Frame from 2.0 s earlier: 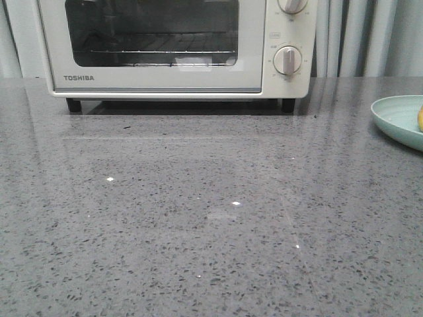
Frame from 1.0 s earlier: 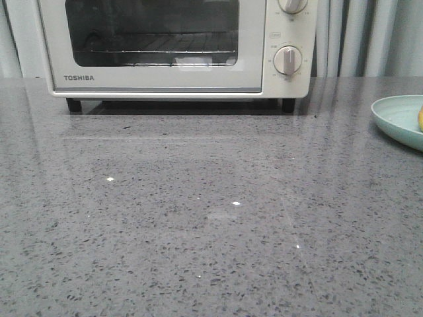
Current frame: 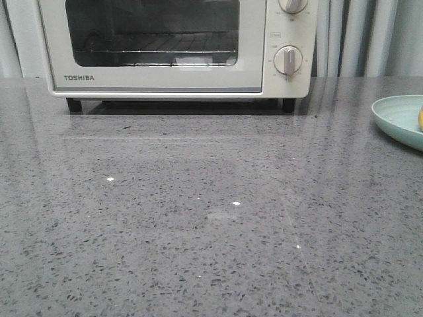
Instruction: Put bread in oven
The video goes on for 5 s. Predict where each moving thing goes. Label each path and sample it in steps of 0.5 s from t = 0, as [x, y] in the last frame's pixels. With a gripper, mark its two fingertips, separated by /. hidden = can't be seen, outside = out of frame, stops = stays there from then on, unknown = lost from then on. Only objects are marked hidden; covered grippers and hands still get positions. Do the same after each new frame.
toaster oven door: [152, 45] [152, 45] [152, 45] [152, 45] [152, 45] [152, 45] [152, 45] [148, 71] [141, 116] stops

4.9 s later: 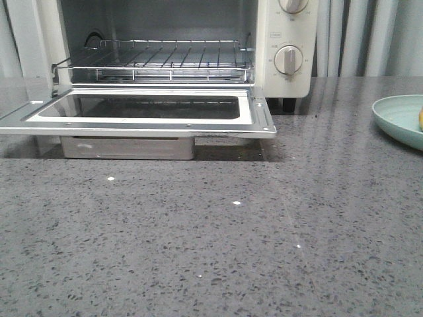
golden croissant bread: [421, 119] [421, 119] [421, 119] [421, 119] [421, 119] [421, 119] hidden hidden hidden [217, 12] [189, 15]

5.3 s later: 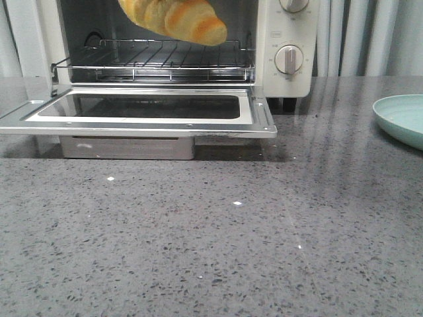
golden croissant bread: [172, 17] [168, 30] [164, 39] [163, 43] stops
right gripper: outside outside [149, 30]/[129, 25] [140, 46]/[126, 36] [110, 18]/[99, 11] outside outside outside outside outside outside

